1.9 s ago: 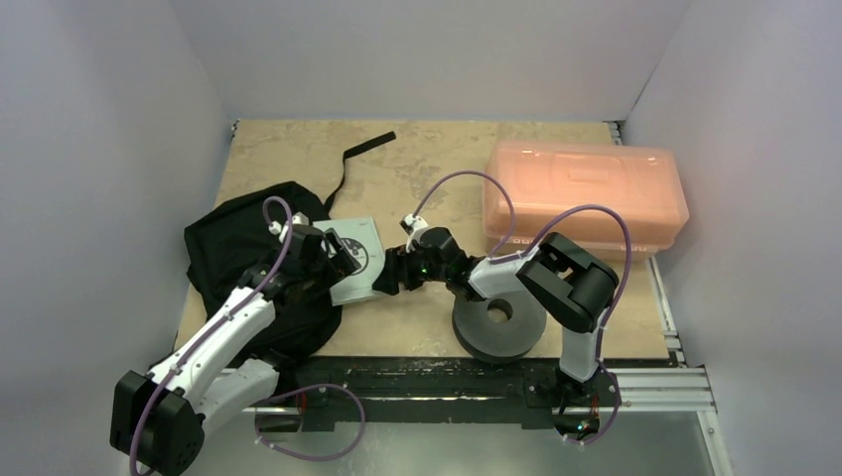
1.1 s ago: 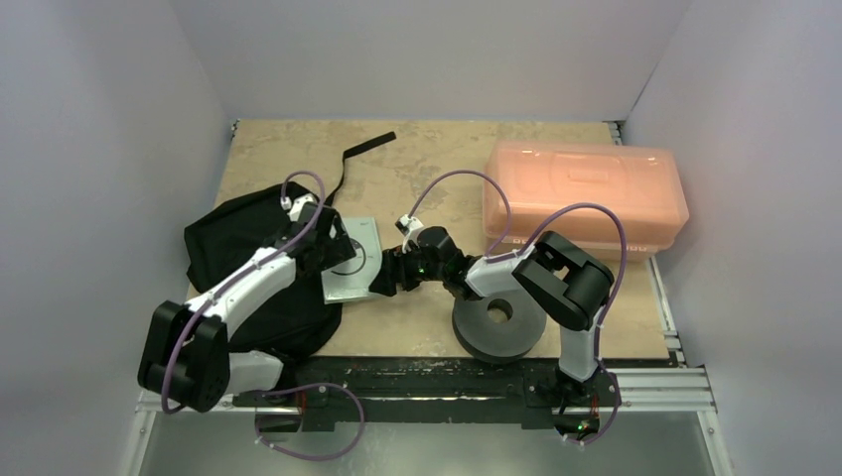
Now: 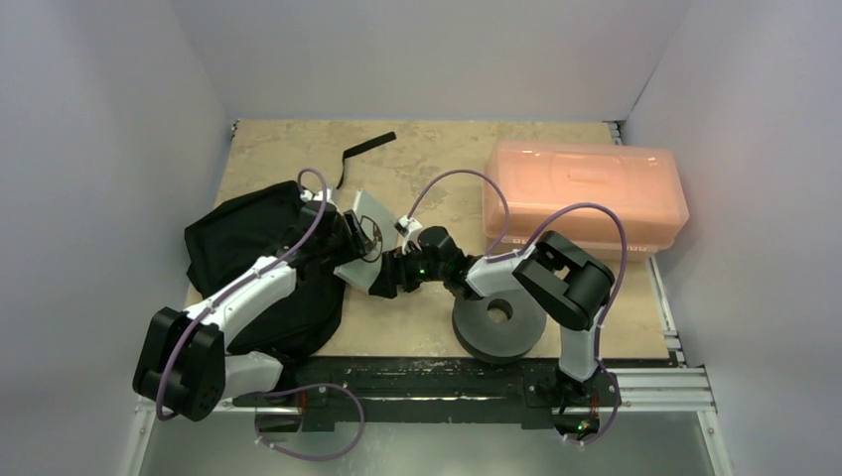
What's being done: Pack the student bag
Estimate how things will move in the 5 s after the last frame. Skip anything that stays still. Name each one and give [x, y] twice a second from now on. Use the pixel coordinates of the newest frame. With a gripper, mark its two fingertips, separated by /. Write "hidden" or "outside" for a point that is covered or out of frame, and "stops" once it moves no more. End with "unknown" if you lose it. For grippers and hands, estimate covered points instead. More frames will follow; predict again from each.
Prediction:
pale green book: [367, 242] [355, 264] [358, 287] [362, 289] [362, 291] [356, 281] [348, 264] [348, 231] [364, 206] [376, 206] [428, 181]
robot's left gripper: [357, 252]/[374, 246] [342, 220]/[349, 217] [351, 241]/[383, 234] [366, 250]/[397, 251] [360, 248]/[391, 251] [348, 264]/[378, 263] [341, 260]/[347, 259] [325, 214]/[329, 212] [339, 197]/[339, 195] [334, 223]/[333, 212] [303, 267]/[340, 255]
robot's right gripper: [369, 291]/[386, 282] [366, 271]/[386, 260] [370, 283]/[392, 276] [380, 284]/[380, 284] [374, 278]/[374, 278] [360, 274]/[360, 274] [364, 269]/[373, 266] [368, 267]/[382, 267] [381, 229]/[378, 235] [387, 233]/[388, 235] [448, 208]/[454, 207]

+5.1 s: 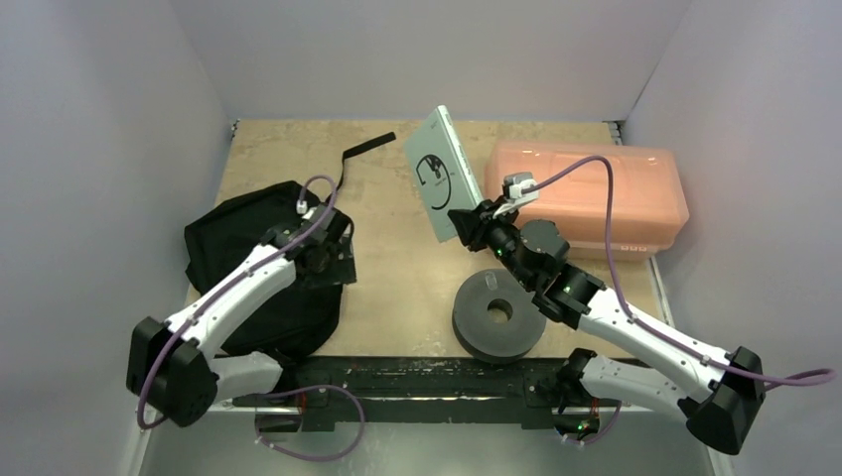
pale green book: [443, 174] [445, 181] [448, 188] [452, 194] [454, 201] [453, 207] [453, 214] [436, 229] [393, 261] [354, 268] [328, 246]
black backpack: [264, 268] [264, 268] [265, 267] [266, 265] [276, 260] [299, 249] [311, 243] stops
robot's left gripper: [305, 285]/[345, 280] [335, 296]/[338, 296] [379, 211]/[400, 208] [310, 302]/[350, 295] [359, 256]/[361, 255] [358, 246]/[390, 245] [366, 258]/[390, 266] [365, 249]/[367, 250] [339, 215]/[341, 216] stops
robot's right gripper: [451, 209]/[457, 208] [454, 217]/[461, 214] [456, 231]/[461, 228] [461, 231]/[468, 229] [468, 230]/[473, 227] [469, 234]/[475, 231] [464, 242]/[470, 240] [461, 248]/[467, 246] [424, 287]/[428, 286] [373, 274]/[376, 276] [341, 245]/[344, 249]

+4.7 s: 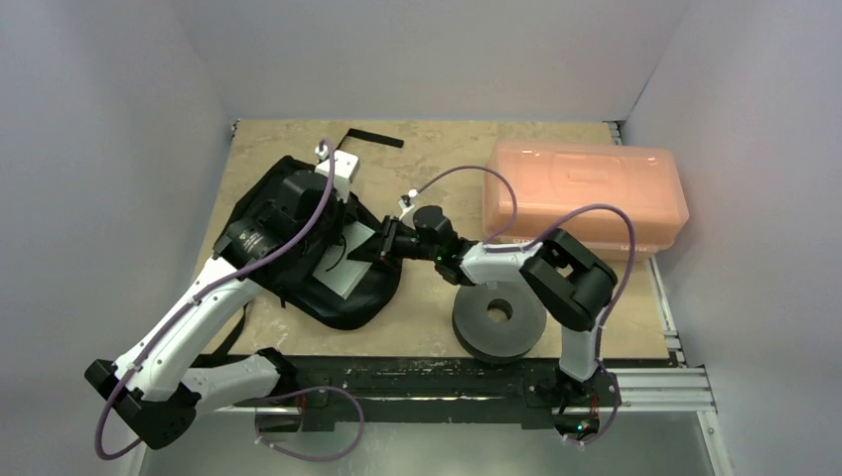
pale green book: [337, 252] [321, 239] hidden hidden [326, 247] [333, 251] [340, 256] [346, 259] stops
robot's left gripper: [341, 217]/[343, 218] [341, 215]/[343, 215] [346, 219]/[348, 220] [349, 220]/[350, 221] [348, 220]/[350, 221] [348, 222]/[349, 223] [354, 257]/[355, 257] [365, 286]/[366, 286] [353, 285]/[355, 284] [343, 290]/[344, 290] [339, 292]/[341, 291]
robot's right gripper: [349, 255]/[352, 258] [327, 235]/[331, 238] [328, 244]/[344, 250] [331, 249]/[334, 249] [332, 253]/[343, 252] [369, 252]/[394, 237] [377, 233]/[397, 222] [378, 240]/[388, 234] [383, 233]/[392, 229] [364, 218]/[370, 216] [366, 231]/[374, 229]

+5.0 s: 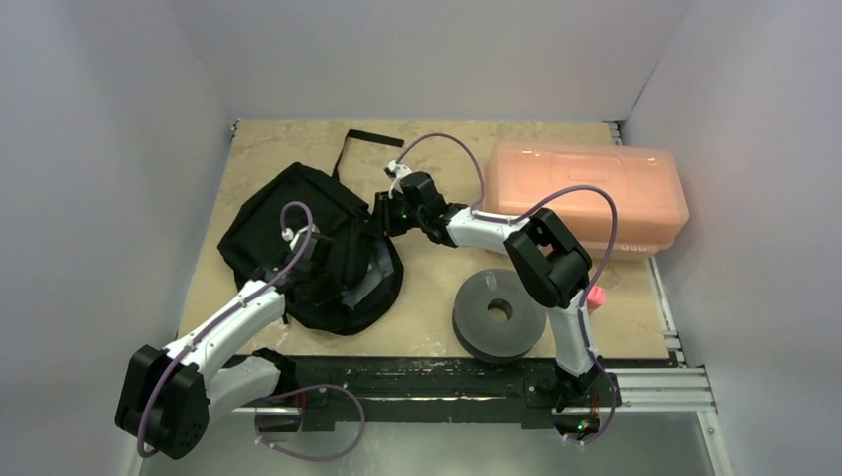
robot's left gripper: [339, 292]/[341, 291] [339, 293]/[341, 292] [339, 293]/[341, 293] [338, 290]/[362, 279] [340, 261]/[367, 249] [360, 262]/[391, 258] [345, 259]/[346, 259] [340, 259]/[342, 259] [346, 259]/[347, 259] [352, 257]/[353, 257] [354, 254]/[356, 254]
robot's right gripper: [366, 230]/[374, 228] [364, 223]/[372, 221] [367, 222]/[368, 222] [370, 224]/[370, 224] [370, 225]/[370, 225] [381, 226]/[389, 226] [378, 228]/[388, 232] [363, 242]/[371, 241] [366, 248]/[372, 248] [358, 228]/[367, 228] [354, 216]/[359, 216]

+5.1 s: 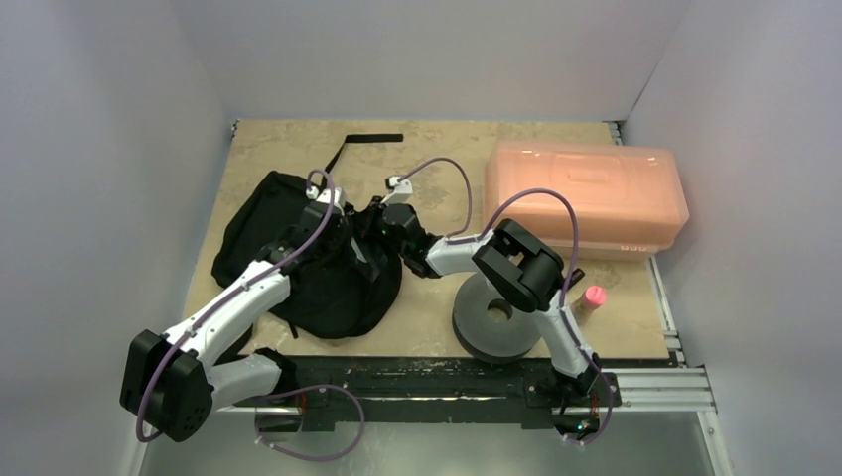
black backpack: [308, 255] [309, 258] [313, 260] [316, 262] [315, 261] [314, 257] [317, 254] [323, 247] [323, 253] [324, 259] [326, 261]
robot's left gripper: [355, 255]/[356, 255] [344, 263]/[365, 257] [348, 237]/[364, 221] [343, 235]/[358, 221] [343, 227]/[360, 213] [367, 237]/[390, 227] [378, 220]/[379, 219] [367, 201]/[378, 196] [389, 227]/[410, 221] [404, 208]/[405, 208] [365, 226]/[384, 220]
robot's right gripper: [356, 215]/[356, 215] [372, 223]/[372, 223] [366, 231]/[366, 231] [381, 232]/[381, 232] [399, 265]/[399, 265] [401, 248]/[401, 248] [404, 267]/[404, 267] [400, 269]/[400, 269] [408, 273]/[408, 273] [402, 291]/[402, 291] [409, 277]/[409, 277]

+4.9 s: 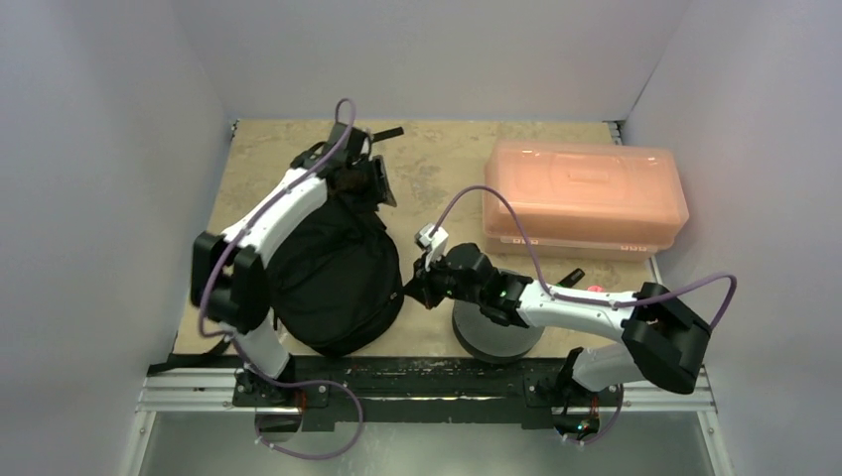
black backpack: [325, 263] [329, 254] [329, 255] [329, 255] [330, 254] [330, 259] [352, 241] [372, 232] [379, 232] stops
robot's left gripper: [380, 207]/[395, 203] [390, 287]/[405, 290] [374, 297]/[384, 299] [369, 280]/[374, 281] [395, 297]/[413, 308] [355, 310]/[377, 297] [338, 290]/[362, 271] [346, 267]/[366, 255] [375, 310]/[384, 290] [396, 295]/[396, 293] [398, 290]/[398, 288]
robot's right gripper: [403, 289]/[403, 289] [413, 250]/[413, 250] [412, 255]/[412, 255] [413, 251]/[413, 251] [413, 253]/[413, 253] [417, 274]/[417, 274] [400, 309]/[400, 309] [382, 298]/[382, 298] [383, 298]/[383, 298] [388, 302]/[388, 302] [399, 288]/[425, 282]

